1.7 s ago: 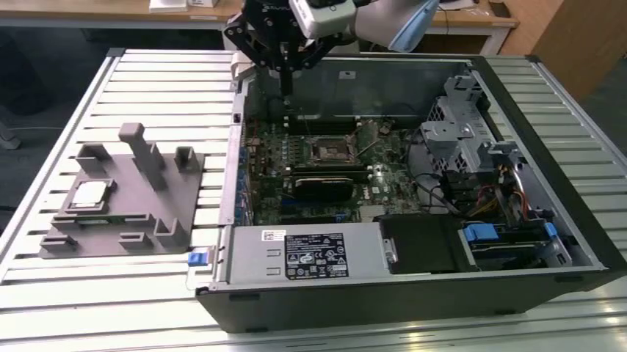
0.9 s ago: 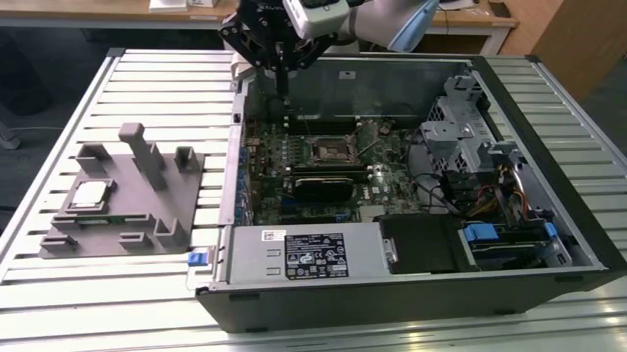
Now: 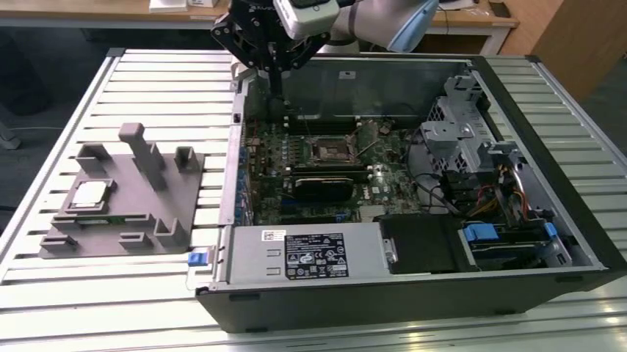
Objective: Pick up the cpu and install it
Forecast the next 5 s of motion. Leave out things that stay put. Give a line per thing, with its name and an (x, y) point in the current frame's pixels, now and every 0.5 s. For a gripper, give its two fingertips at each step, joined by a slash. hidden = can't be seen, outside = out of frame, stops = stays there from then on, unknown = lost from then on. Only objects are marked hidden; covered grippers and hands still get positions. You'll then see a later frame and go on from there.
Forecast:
gripper: (279, 99)/(278, 99) (276, 100)/(275, 99) (273, 100)/(271, 100) (270, 100)/(268, 100) (267, 100)/(266, 100) (264, 100)/(263, 100) (262, 101)/(260, 101) (259, 101)/(257, 101) (256, 101)/(254, 101) stops

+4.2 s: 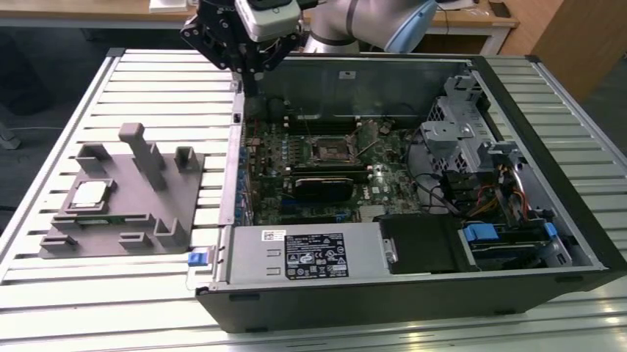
gripper: (255, 101)/(253, 101) (253, 101)/(251, 101) (251, 101)/(249, 101) (249, 101)/(247, 101) (246, 102)/(244, 102) (244, 102)/(242, 102) (241, 102)/(239, 102) (238, 102)/(237, 102) (236, 102)/(234, 102) stops

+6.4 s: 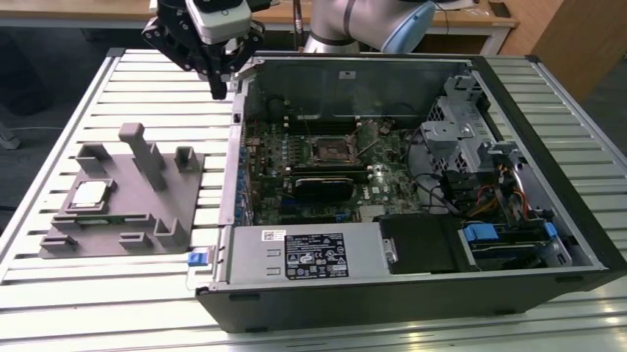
gripper: (225, 103)/(223, 103) (223, 103)/(221, 103) (221, 103)/(219, 103) (219, 103)/(217, 103) (217, 103)/(215, 103) (215, 104)/(213, 104) (213, 104)/(211, 104) (210, 104)/(209, 104) (208, 104)/(206, 104) stops

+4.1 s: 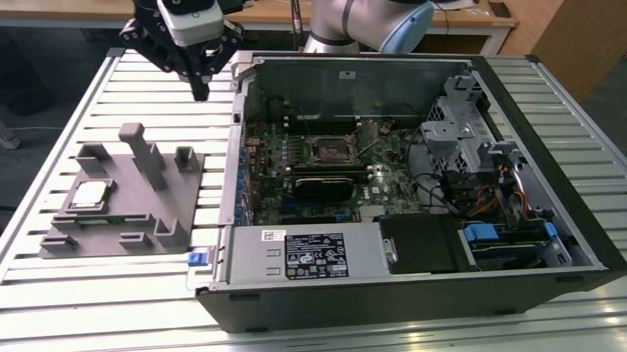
gripper: (207, 104)/(206, 104) (205, 104)/(203, 104) (203, 105)/(201, 105) (200, 105)/(199, 105) (198, 105)/(196, 105) (196, 105)/(194, 105) (193, 105)/(191, 105) (190, 106)/(189, 106) (188, 106)/(186, 106) (185, 106)/(183, 106) (182, 106)/(181, 106)

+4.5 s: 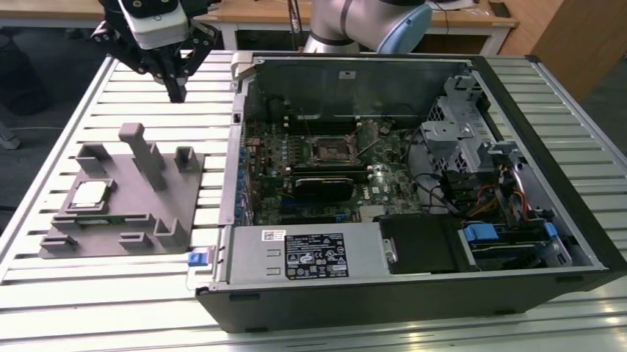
gripper: (185, 106)/(183, 106) (182, 106)/(181, 106) (180, 107)/(178, 107) (178, 107)/(176, 107) (175, 107)/(173, 107) (172, 107)/(170, 107) (169, 107)/(168, 107) (167, 108)/(165, 108) (165, 108)/(163, 108) stops

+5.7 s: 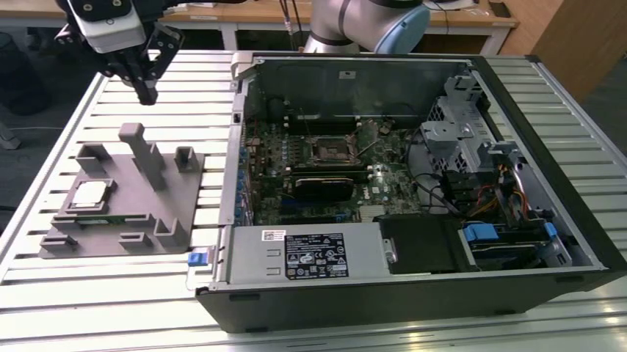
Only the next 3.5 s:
gripper: (156, 109)/(155, 109) (154, 109)/(152, 109) (151, 109)/(150, 109) (149, 109)/(147, 109) (147, 110)/(145, 109) (144, 110)/(142, 110) (141, 110)/(140, 110) (139, 110)/(137, 110)

